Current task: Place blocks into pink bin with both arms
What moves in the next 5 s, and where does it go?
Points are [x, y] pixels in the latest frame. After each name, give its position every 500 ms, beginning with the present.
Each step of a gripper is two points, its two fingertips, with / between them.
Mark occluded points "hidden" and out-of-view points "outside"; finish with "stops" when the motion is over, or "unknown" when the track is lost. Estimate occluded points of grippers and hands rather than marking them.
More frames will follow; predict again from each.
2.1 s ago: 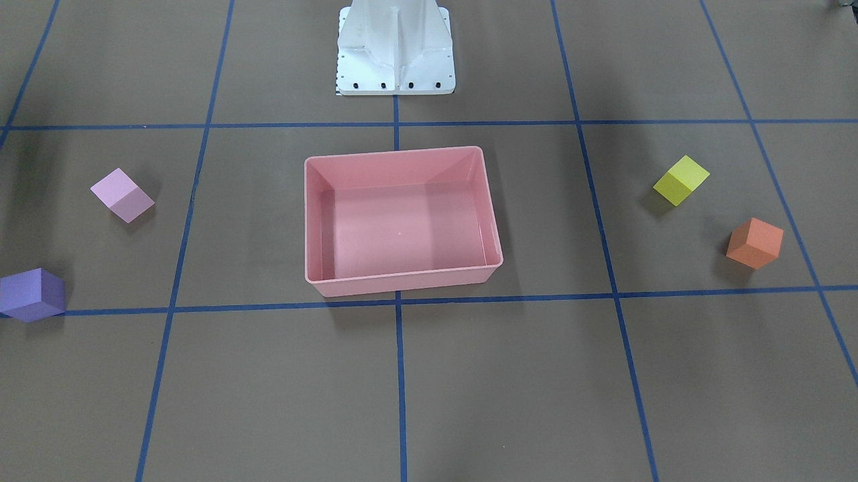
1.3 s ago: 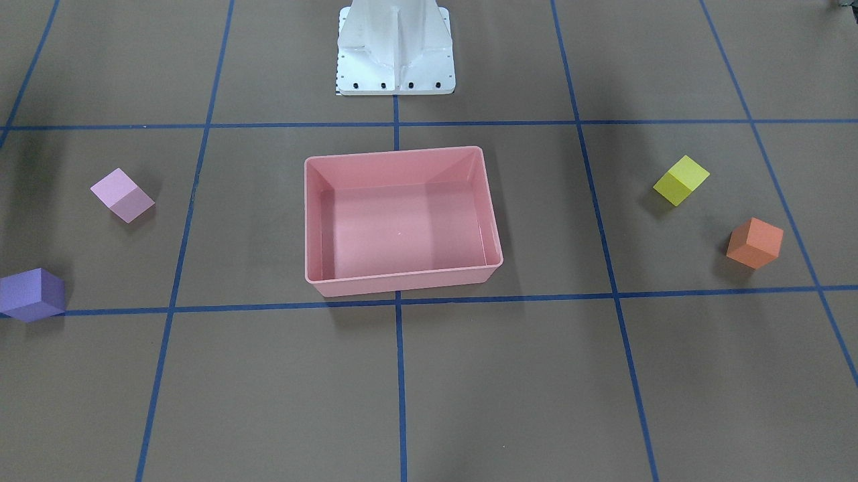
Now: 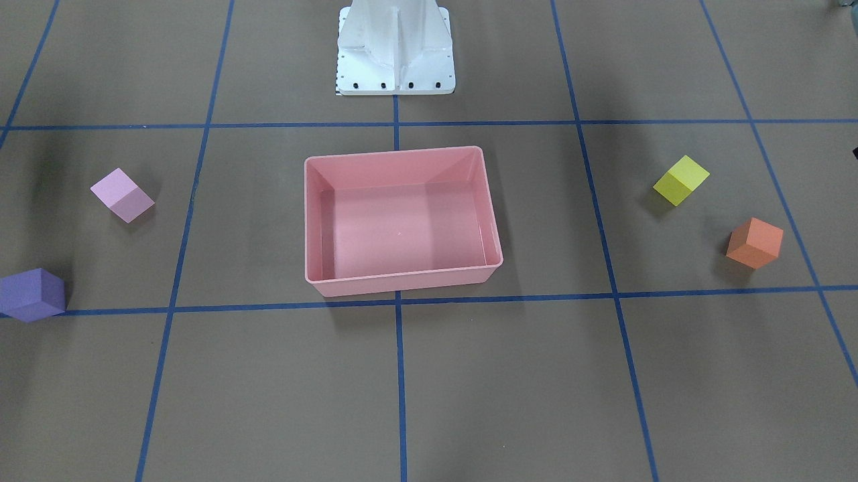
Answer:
light pink block: [122, 195] [122, 195] [122, 195] [122, 195] [122, 195] [122, 195] [125, 195] [134, 195] [219, 200] [300, 194] [365, 183]
robot's left gripper: outside/[855, 159] outside/[851, 160] outside/[851, 160] outside/[850, 161] outside/[849, 161] outside/[833, 163] [824, 183]/[777, 174] [760, 195]/[715, 179] [726, 197]/[687, 170] [716, 198]/[680, 168] [704, 195]/[670, 165]
robot's right gripper: [16, 214]/outside [79, 195]/[30, 213] [130, 174]/[85, 196] [132, 172]/[92, 199] [130, 178]/[92, 206] [135, 178]/[98, 207] [133, 183]/[106, 204] [153, 184]/[125, 202] [245, 199]/[211, 208] [350, 180]/[321, 180] [379, 177]/[352, 177]

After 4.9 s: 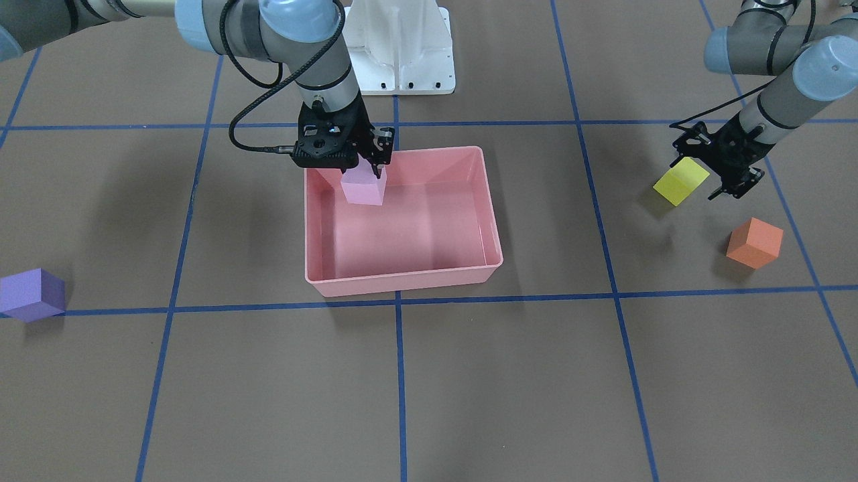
yellow block: [681, 179] [681, 179] [674, 179] [653, 178] [631, 177] [597, 176] [552, 174] [507, 173] [500, 174] [487, 177] [474, 179]
purple block: [31, 295] [31, 295] [31, 295] [31, 295] [31, 295] [32, 295] [34, 295] [36, 295] [45, 299] [62, 303] [79, 306]
robot's left gripper: [707, 196]/[673, 166] [699, 192]/[666, 163] [698, 192]/[665, 163] [689, 191]/[665, 169] [655, 187]/[632, 169] [599, 171]/[570, 155] [543, 174]/[512, 159] [522, 177]/[490, 161] [521, 176]/[489, 161] [514, 177]/[482, 163] [484, 180]/[454, 168]
robot's right gripper: [378, 177]/[350, 177] [384, 181]/[358, 181] [391, 177]/[344, 177] [285, 200]/[233, 201] [105, 236]/[46, 242] [37, 262]/outside [39, 284]/outside [55, 288]/outside [61, 289]/[13, 301] [64, 291]/[25, 302] [111, 298]/[71, 307]

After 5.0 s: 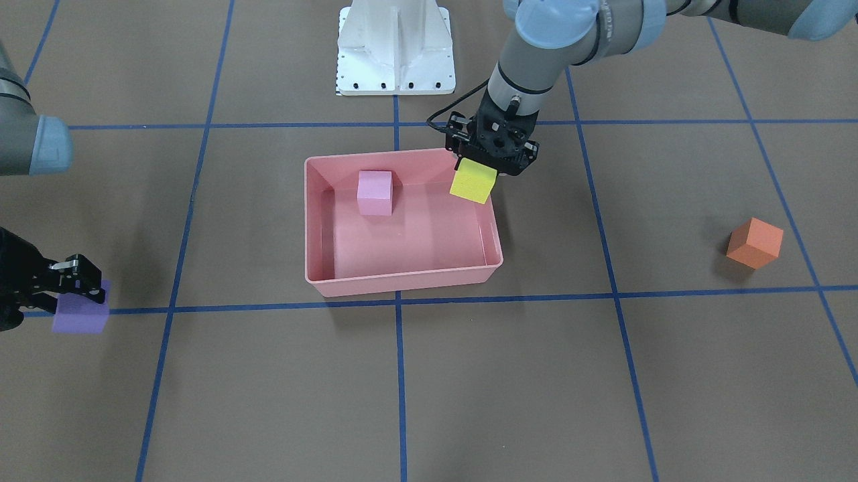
yellow block: [473, 179] [456, 189] [439, 200] [430, 205] stops
purple block: [80, 307] [187, 273] [293, 240] [356, 228] [360, 234] [344, 230] stops
orange block: [755, 242] [755, 242] [755, 242] [755, 242] [755, 242] [755, 242] [755, 242] [755, 242] [755, 242] [752, 242] [667, 226]
robot's left gripper: [480, 180]/[450, 169] [459, 190]/[431, 180] [468, 193]/[421, 176] [539, 206]/[487, 186] [738, 250]/[681, 225] [812, 276]/[759, 247] [821, 268]/[774, 241] [804, 257]/[759, 237] [782, 254]/[738, 236] [777, 251]/[734, 234] [750, 244]/[722, 232]
robot's right gripper: [119, 297]/[79, 306] [254, 259]/[218, 263] [345, 226]/[311, 229] [374, 214]/[341, 216] [384, 208]/[337, 212] [331, 215]/[279, 218] [206, 231]/[152, 237] [187, 233]/[133, 238] [185, 234]/[131, 239] [182, 235]/[129, 239] [171, 235]/[119, 237]

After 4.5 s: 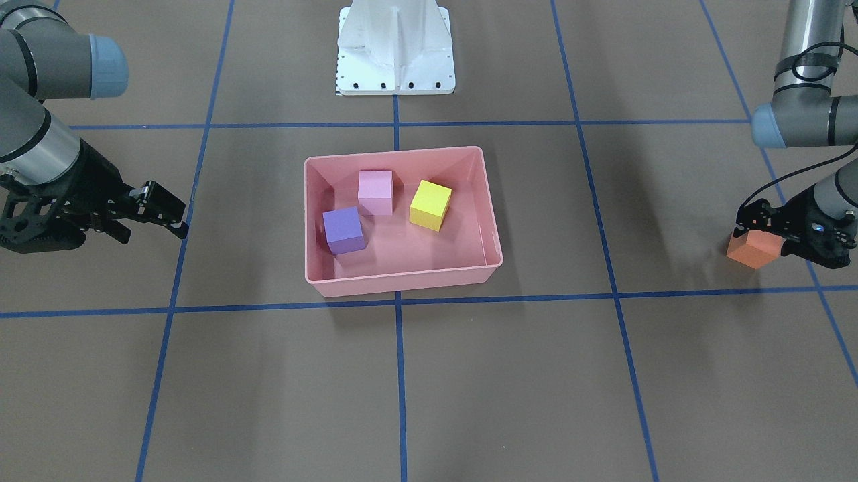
orange block: [755, 242] [670, 227] [585, 211] [500, 195] [420, 220] [402, 235] [399, 242] [396, 249] stops
robot's left gripper: [778, 251]/[735, 234] [751, 244]/[724, 233] [661, 219]/[632, 209] [490, 192]/[458, 185] [421, 217]/[389, 213] [416, 233]/[384, 230] [423, 240]/[381, 236] [439, 230]/[387, 223] [642, 213]/[589, 200] [843, 218]/[793, 208] outside
robot's right gripper: [183, 235]/[129, 239] [171, 235]/[119, 237] [139, 237]/[85, 241] [114, 240]/[59, 244] [112, 242]/[57, 246] [112, 242]/[57, 246] [111, 242]/[56, 246] [95, 246]/[38, 251] outside outside outside

